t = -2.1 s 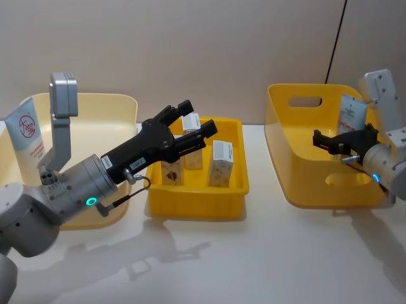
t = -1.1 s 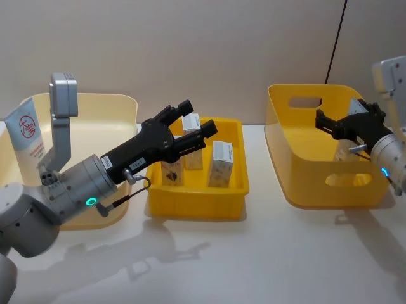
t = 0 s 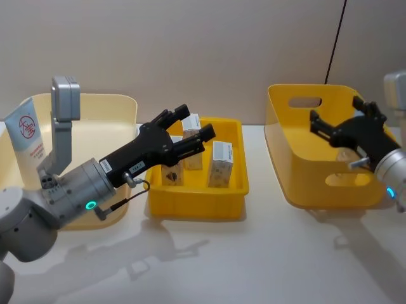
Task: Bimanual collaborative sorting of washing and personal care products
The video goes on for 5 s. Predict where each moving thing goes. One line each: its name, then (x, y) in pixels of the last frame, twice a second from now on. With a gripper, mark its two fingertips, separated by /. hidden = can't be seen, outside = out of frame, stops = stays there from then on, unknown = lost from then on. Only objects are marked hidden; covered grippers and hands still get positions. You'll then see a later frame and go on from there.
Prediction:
robot's left gripper: (184, 104)/(209, 124) (167, 122)/(197, 141) (146, 135)/(180, 154) (124, 142)/(161, 162) (98, 146)/(139, 166) (87, 146)/(130, 166) stops
robot's right gripper: (313, 113)/(354, 99) (278, 148)/(318, 134) (254, 173)/(295, 160) (252, 176)/(293, 163) (249, 175)/(290, 161) (236, 167)/(275, 154) (218, 158)/(256, 147) (205, 158)/(243, 148) (201, 159)/(239, 151) (200, 158)/(234, 151) (207, 156)/(225, 152)

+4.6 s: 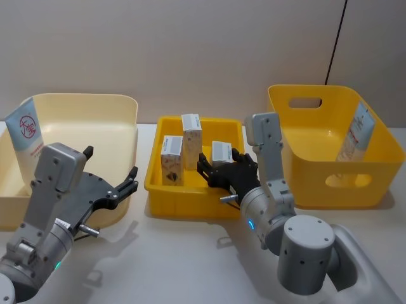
small patterned carton with white top: (221, 164) (218, 164) (218, 155) (223, 131) (248, 96) (294, 75) (329, 79) (338, 97) (329, 116) (319, 134) (313, 143)
robot's right gripper: (201, 157)/(232, 151) (208, 156)/(224, 152) (208, 146)/(225, 142) (213, 117)/(230, 112) (238, 78)/(257, 74) (287, 56)/(307, 52) (328, 60)/(348, 60) (336, 81)/(356, 82) (321, 100)/(340, 100) (313, 116)/(331, 116) (304, 122)/(335, 122)

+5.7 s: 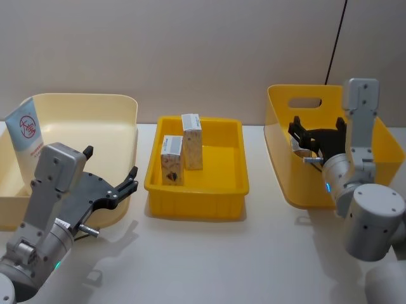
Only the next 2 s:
robot's right gripper: (297, 120)/(338, 120) (278, 103)/(319, 100) (267, 101)/(308, 95) (265, 127)/(306, 119) (256, 161)/(297, 150)

